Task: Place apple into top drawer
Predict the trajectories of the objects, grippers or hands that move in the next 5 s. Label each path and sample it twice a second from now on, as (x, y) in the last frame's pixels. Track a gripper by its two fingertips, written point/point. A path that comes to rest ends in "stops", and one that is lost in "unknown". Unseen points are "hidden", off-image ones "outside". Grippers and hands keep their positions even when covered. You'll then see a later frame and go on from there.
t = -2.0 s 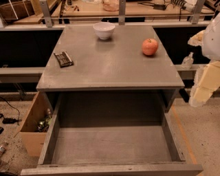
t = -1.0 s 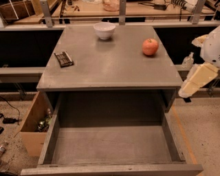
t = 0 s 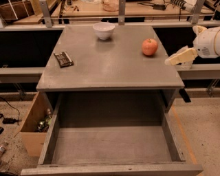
robot gripper with cream fingers: (166, 62)/(194, 28) (164, 62)/(192, 30) (159, 59)/(185, 32) (153, 56)/(178, 34) (148, 55)/(172, 35) (145, 54)/(165, 37) (139, 52)/(154, 39) (139, 51)/(150, 40) (139, 49)/(146, 42) (139, 49)/(146, 41) (142, 50)/(149, 41)

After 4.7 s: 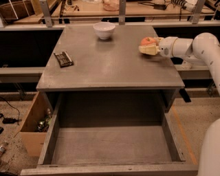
red apple: (148, 45) (152, 47) (158, 54) (164, 66) (166, 84) (163, 103) (158, 108) (149, 111) (130, 122) (112, 133) (99, 138)
robot gripper with cream fingers: (140, 48)/(146, 41) (143, 51)/(150, 42) (147, 59)/(156, 48) (152, 72)/(161, 58) (155, 92)/(163, 75) (154, 112)/(161, 93) (149, 117)/(155, 98) (141, 120)/(147, 101) (123, 132)/(128, 113) (105, 144)/(110, 123) (92, 150)/(97, 129)

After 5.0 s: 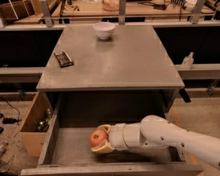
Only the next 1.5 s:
red apple: (99, 138) (97, 139) (96, 139) (95, 139)

